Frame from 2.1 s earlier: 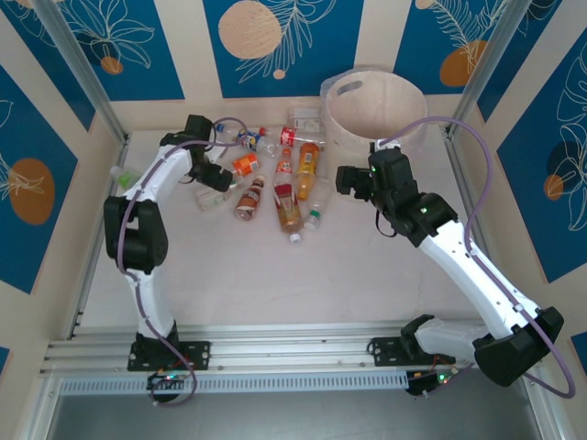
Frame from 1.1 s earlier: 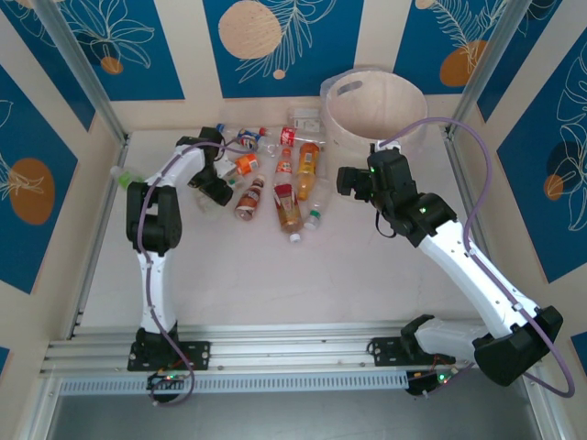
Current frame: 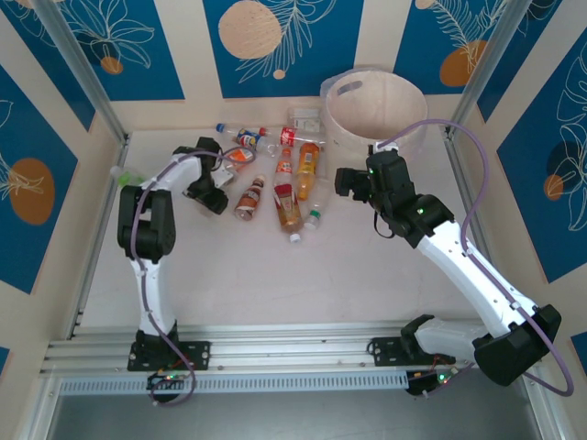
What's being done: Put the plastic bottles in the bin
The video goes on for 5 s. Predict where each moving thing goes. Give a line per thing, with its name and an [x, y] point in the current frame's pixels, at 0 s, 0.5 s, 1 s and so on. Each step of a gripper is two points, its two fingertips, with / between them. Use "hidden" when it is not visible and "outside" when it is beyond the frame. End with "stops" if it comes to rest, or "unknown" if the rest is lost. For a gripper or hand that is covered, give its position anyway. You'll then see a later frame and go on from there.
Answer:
clear bottle with white label: [214, 193] [222, 181] [247, 182] [268, 188] [278, 190] [283, 188] [300, 177] [341, 112] [366, 94] [364, 110] [362, 119]
robot's left gripper: [203, 202]/[217, 211] [208, 180]/[224, 187] [253, 182]/[267, 189] [271, 187]/[281, 197] [279, 192]/[287, 203] [279, 189]/[290, 204] [271, 171]/[291, 191] [258, 162]/[283, 181] [243, 164]/[271, 177] [235, 164]/[264, 173] [229, 165]/[258, 171]
robot's right gripper: [345, 173]/[383, 176] [333, 172]/[368, 173] [308, 165]/[335, 165] [282, 156]/[298, 156] [272, 155]/[283, 155] [275, 153]/[283, 153] [296, 143]/[306, 143] [337, 75]/[352, 72] [363, 62]/[378, 61] [361, 80]/[374, 79] [353, 98]/[366, 97]

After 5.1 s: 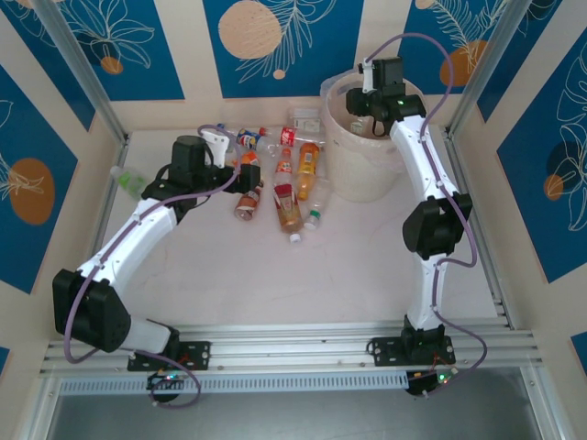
green label bottle: [133, 183] [133, 183] [133, 183] [133, 183] [133, 183] [133, 183] [133, 183] [133, 183] [145, 178] hidden hidden
robot's left gripper: [227, 165]/[257, 171] [221, 167]/[252, 172] [208, 171]/[240, 174] [161, 184]/[192, 174] [135, 187]/[160, 168] [121, 194]/[144, 174] [126, 200]/[149, 181] [134, 201]/[148, 189] [145, 196]/[158, 187] [178, 164]/[193, 156] [236, 152]/[252, 151]
robot's right gripper: [353, 99]/[366, 98] [350, 100]/[369, 99] [353, 93]/[380, 90] [340, 96]/[377, 91] [338, 119]/[376, 113] [324, 130]/[362, 122] [323, 131]/[361, 122] [321, 132]/[359, 122] [323, 134]/[362, 125] [324, 136]/[362, 130] [315, 133]/[347, 133]

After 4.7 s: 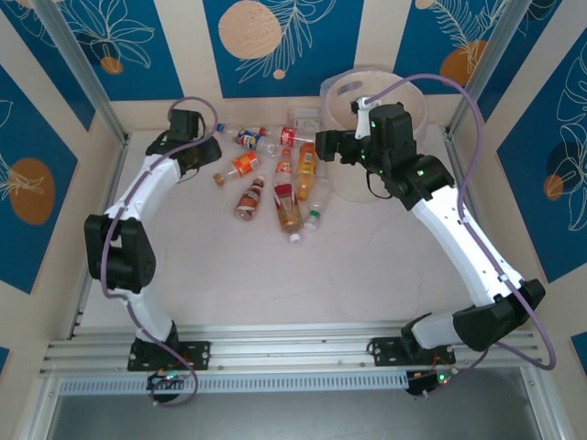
green label bottle: hidden hidden hidden [304, 147] [329, 135] [355, 123] [374, 123] hidden hidden hidden hidden
robot's left gripper: [199, 157]/[214, 151] [260, 151]/[274, 154] [291, 161]/[301, 170] [290, 155]/[309, 172] [261, 141]/[290, 157] [245, 152]/[277, 162] [238, 159]/[270, 165] [234, 161]/[266, 167] [229, 173]/[258, 180] [226, 189]/[254, 195] [228, 193]/[256, 199]
robot's right gripper: [322, 137]/[359, 133] [307, 127]/[336, 128] [301, 110]/[319, 114] [306, 114]/[312, 116] [351, 69]/[361, 69] [369, 81]/[379, 82] [370, 95]/[384, 95] [364, 95]/[396, 96] [353, 103]/[390, 103] [351, 135]/[387, 135] [349, 137]/[385, 137]

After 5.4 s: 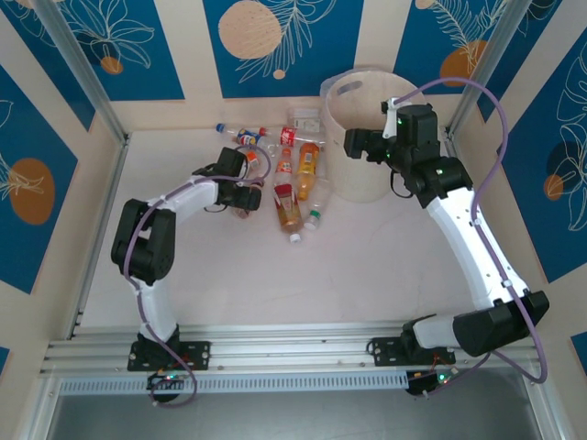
brown coffee bottle: [249, 198] [249, 198] [249, 183] [249, 169] [256, 156] [266, 155] [277, 155] [309, 119] [344, 96] [362, 106] [371, 122]
robot's left gripper: [227, 196]/[253, 202] [228, 200]/[253, 206] [231, 203]/[254, 208] [234, 198]/[250, 201] [257, 170]/[272, 176] [273, 167]/[286, 176] [274, 164]/[288, 175] [260, 156]/[285, 172] [243, 158]/[273, 169] [225, 165]/[256, 167] [218, 169]/[248, 168]
robot's right gripper: [352, 136]/[389, 136] [351, 139]/[388, 139] [348, 139]/[385, 139] [344, 140]/[380, 141] [318, 138]/[344, 144] [288, 134]/[305, 138] [281, 134]/[288, 136] [307, 100]/[315, 101] [358, 56]/[370, 56] [363, 86]/[374, 86] [366, 105]/[380, 106]

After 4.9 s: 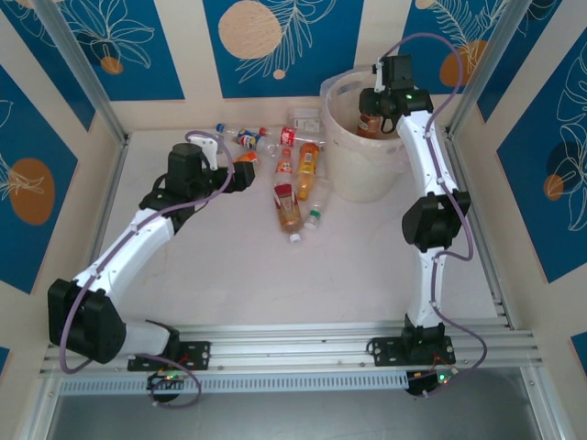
orange label bottle: [238, 169] [238, 169] [238, 169] [238, 169] [238, 169] [238, 168] [238, 166] [236, 166] [228, 152] [230, 136] [252, 133]
robot's left gripper: [219, 167]/[249, 167] [213, 169]/[243, 167] [216, 163]/[245, 168] [213, 163]/[238, 173] [206, 169]/[228, 181] [215, 172]/[232, 181] [219, 183]/[234, 190] [221, 185]/[233, 190] [219, 182]/[228, 185] [217, 166]/[228, 168] [247, 159]/[258, 164]
robot's right gripper: [367, 101]/[378, 101] [359, 107]/[385, 108] [348, 96]/[384, 97] [341, 124]/[378, 123] [349, 124]/[388, 124] [348, 125]/[388, 125] [347, 125]/[387, 125] [345, 126]/[384, 125] [339, 127]/[377, 126] [318, 137]/[352, 138] [287, 124]/[314, 128]

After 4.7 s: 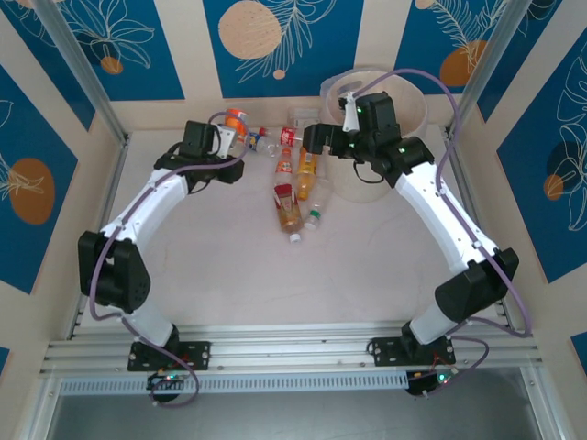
brown coffee bottle: hidden [376, 116] [376, 116] [376, 116] [376, 116] [375, 119] [374, 124] [375, 129] [380, 129] [383, 128] hidden
orange label bottle: [235, 134] [264, 133] [296, 120] [330, 99] [364, 78] [375, 89] [378, 111] [380, 125] hidden hidden hidden
robot's left gripper: [229, 165]/[240, 168] [260, 159]/[270, 165] [274, 164]/[283, 170] [266, 154]/[291, 172] [255, 152]/[283, 169] [244, 151]/[275, 164] [236, 153]/[269, 162] [233, 153]/[265, 160] [232, 157]/[265, 161] [241, 187]/[272, 186] [268, 219]/[300, 221]
robot's right gripper: [307, 137]/[339, 139] [276, 116]/[300, 122] [270, 120]/[286, 125] [279, 118]/[292, 122] [353, 59]/[372, 62] [368, 72]/[388, 72] [369, 99]/[390, 97] [370, 112]/[396, 109] [368, 105]/[402, 101] [361, 100]/[400, 97] [358, 131]/[397, 131]

